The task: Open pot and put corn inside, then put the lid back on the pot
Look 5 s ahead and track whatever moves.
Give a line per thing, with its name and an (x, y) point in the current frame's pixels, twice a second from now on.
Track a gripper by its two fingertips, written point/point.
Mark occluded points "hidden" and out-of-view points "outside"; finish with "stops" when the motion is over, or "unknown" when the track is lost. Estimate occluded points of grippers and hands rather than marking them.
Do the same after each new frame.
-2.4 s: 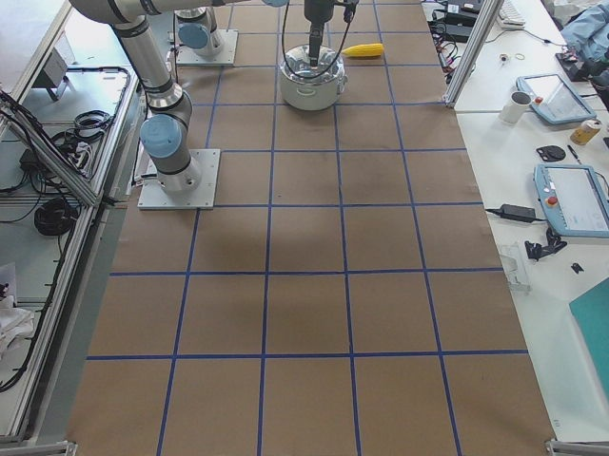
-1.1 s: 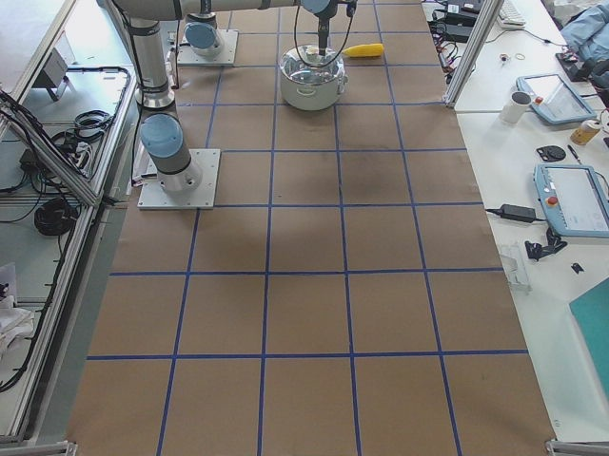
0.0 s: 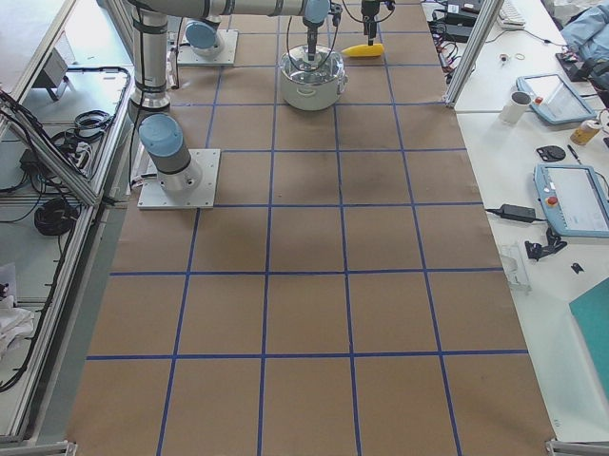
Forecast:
yellow corn cob: (364, 50) (364, 49) (364, 47) (364, 36) (361, 25) (355, 13) hidden hidden hidden (314, 76) (312, 78)
robot's left gripper: (365, 40)/(369, 49) (361, 49)/(367, 58) (362, 55)/(365, 60) (364, 48)/(366, 52) (361, 33)/(361, 34) (356, 31)/(356, 31) (334, 52)/(335, 53) (317, 67)/(318, 68) (314, 70)/(314, 73) (311, 61)/(313, 73) (317, 48)/(319, 62)
robot's right gripper: (312, 49)/(311, 61) (314, 51)/(313, 62) (313, 53)/(312, 62) (314, 51)/(313, 58) (315, 38)/(314, 47) (312, 45)/(310, 54) (309, 49)/(307, 59) stops

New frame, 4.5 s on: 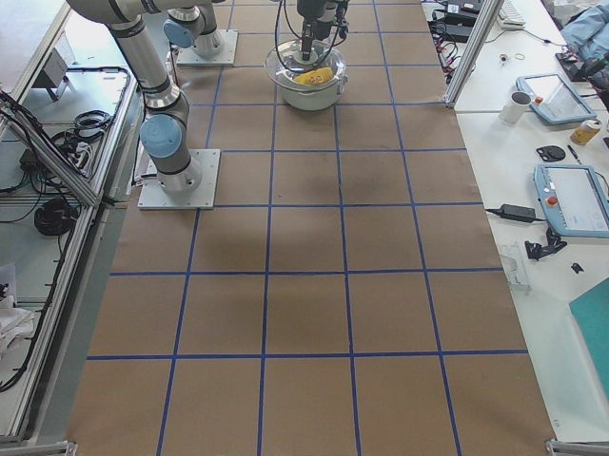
robot's left gripper: (311, 61)/(313, 73) (316, 49)/(319, 62) (332, 17)/(335, 30) outside outside stops

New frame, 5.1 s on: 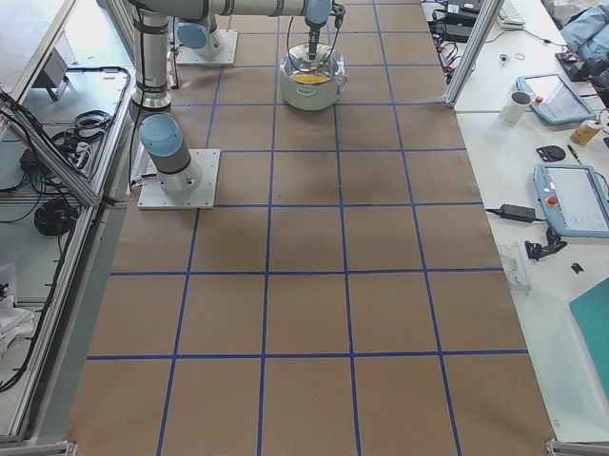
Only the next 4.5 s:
robot's right gripper: (314, 53)/(312, 60) (312, 52)/(311, 60) (312, 51)/(310, 59) (312, 51)/(311, 61) (315, 44)/(313, 58) (320, 36)/(318, 53) (318, 44)/(315, 63) stops

